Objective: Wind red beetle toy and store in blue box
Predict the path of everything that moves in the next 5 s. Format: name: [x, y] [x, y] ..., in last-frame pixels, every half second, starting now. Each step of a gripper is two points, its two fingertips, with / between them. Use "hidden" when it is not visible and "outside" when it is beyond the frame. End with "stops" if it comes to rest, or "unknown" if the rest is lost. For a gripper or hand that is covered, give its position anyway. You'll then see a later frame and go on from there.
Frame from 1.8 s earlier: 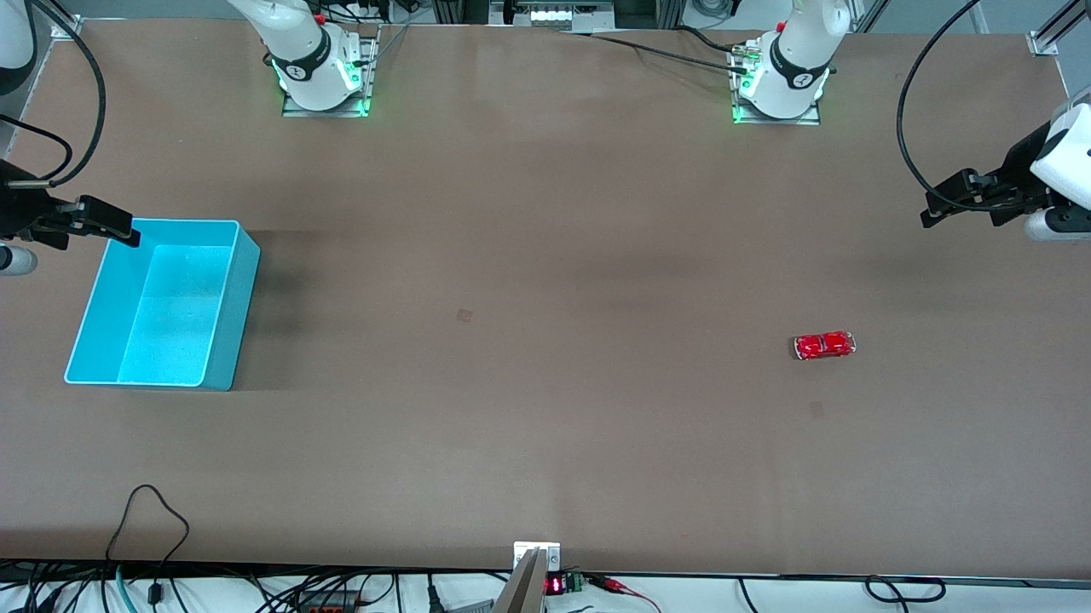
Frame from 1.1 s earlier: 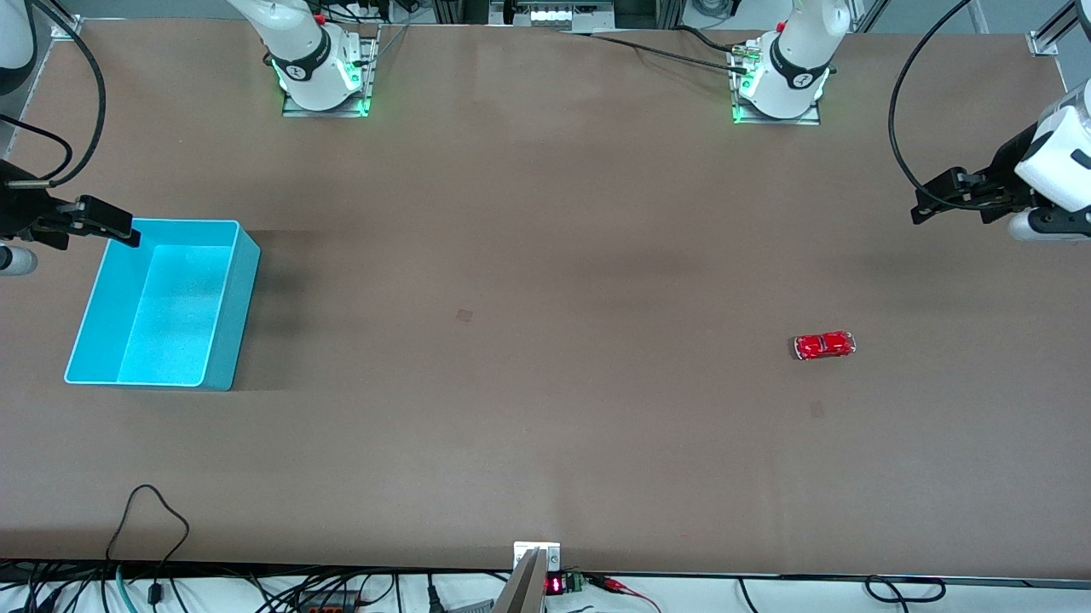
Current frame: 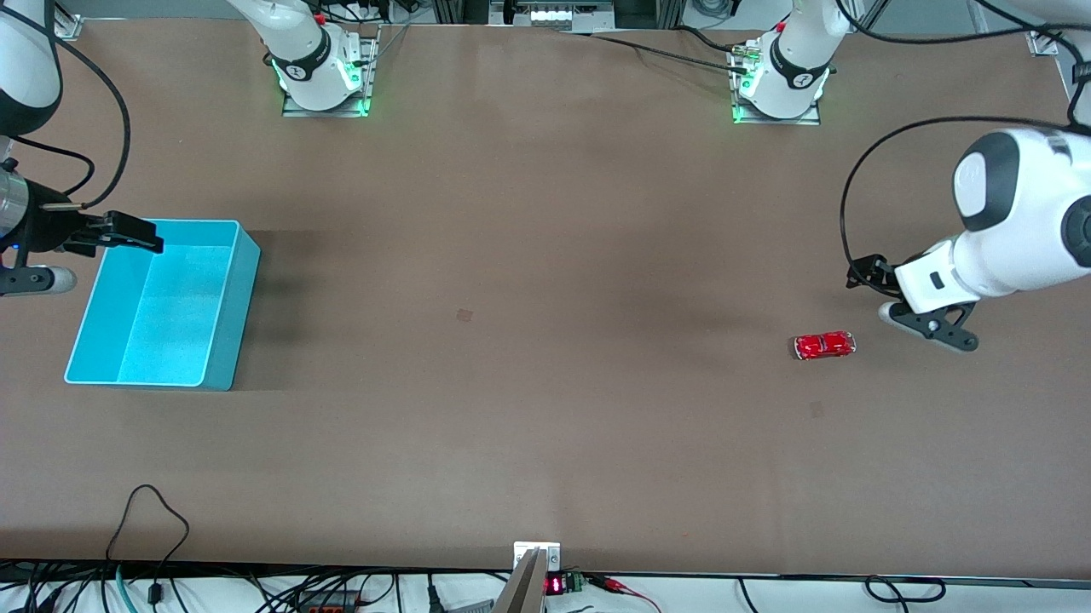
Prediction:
red beetle toy car: [823, 346] [823, 346] [823, 346] [823, 346] [823, 346] [823, 346] [823, 346] [829, 344] [826, 343] [806, 343] [786, 344]
robot's left gripper: [851, 282]/[900, 302] [854, 294]/[884, 336] [841, 309]/[857, 353] [832, 318]/[845, 361] [827, 320]/[838, 361] [828, 331]/[834, 354] [829, 332]/[833, 353] [829, 332]/[832, 353] [869, 329]/[874, 350] [895, 314]/[899, 350] [871, 290]/[865, 337]
robot's right gripper: [96, 250]/[157, 247] [120, 241]/[178, 237] [122, 239]/[179, 235] [125, 241]/[182, 238] [131, 251]/[186, 247] [132, 252]/[187, 247] [133, 252]/[189, 247] [135, 248]/[190, 243] [142, 249]/[197, 243] stops

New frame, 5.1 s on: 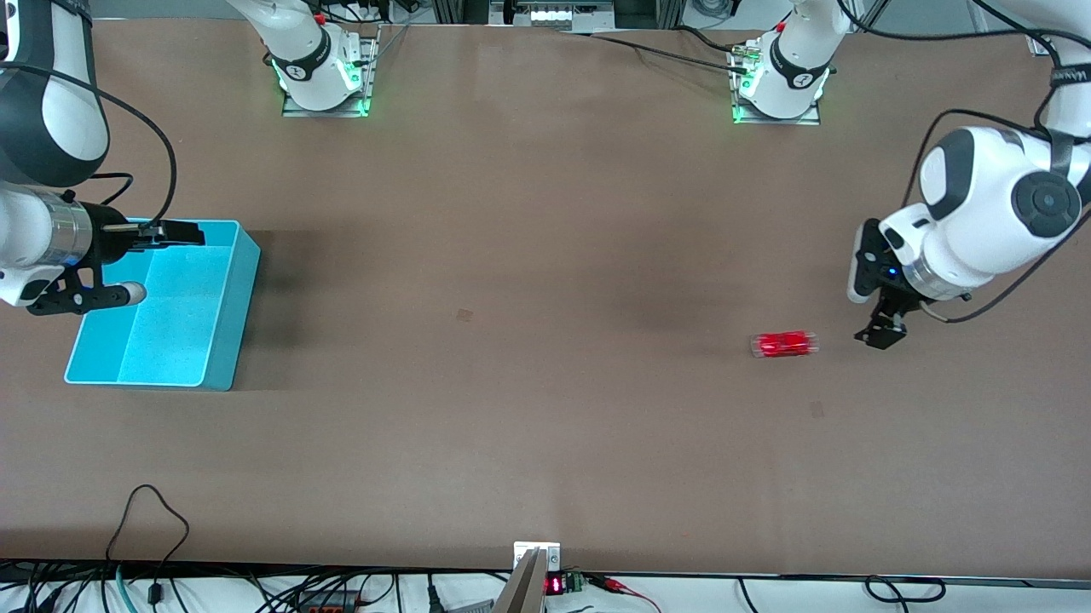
red beetle toy car: [784, 344] [588, 357] [414, 365] [297, 368] [266, 370] [266, 370] [266, 370] [266, 370] [272, 368] [263, 356] [231, 334]
robot's left gripper: [865, 290]/[859, 336] [823, 297]/[844, 348] [829, 323]/[884, 347] [895, 311]/[953, 315] [926, 289]/[987, 290] [938, 266]/[1000, 263] [930, 238]/[992, 236] stops
robot's right gripper: [144, 244]/[199, 238] [146, 235]/[201, 228] [160, 251]/[212, 245] [201, 293]/[243, 268] [221, 337]/[243, 293] [249, 365]/[264, 322] [257, 383]/[272, 341] [260, 386]/[275, 348] [266, 385]/[277, 365] [254, 349]/[275, 333] [149, 300]/[173, 296]

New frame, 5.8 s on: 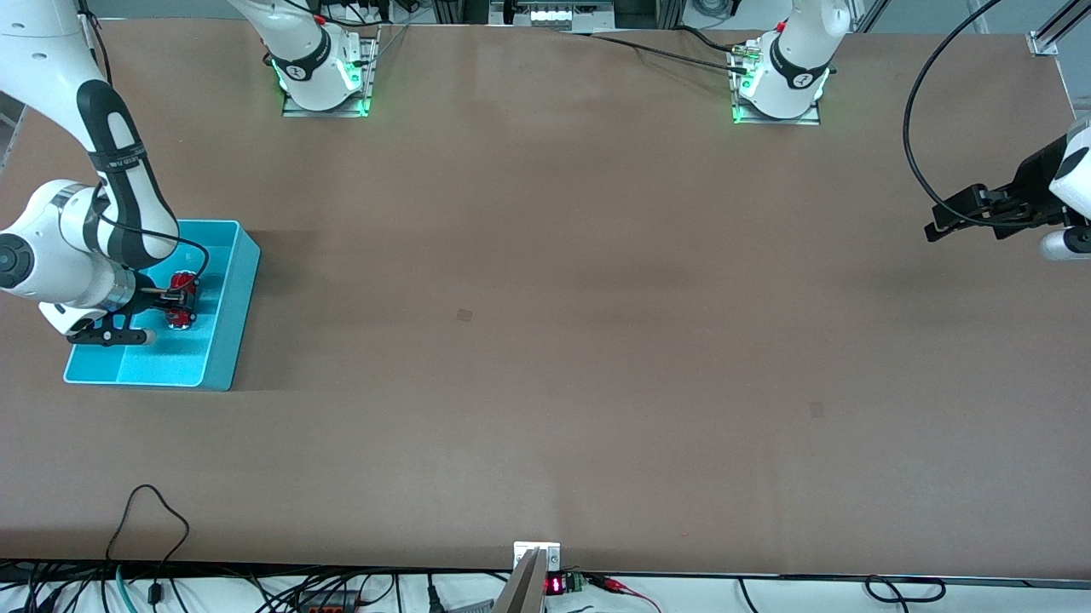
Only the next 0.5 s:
robot's right gripper: [168, 305]/[190, 305] [110, 295]/[164, 292]

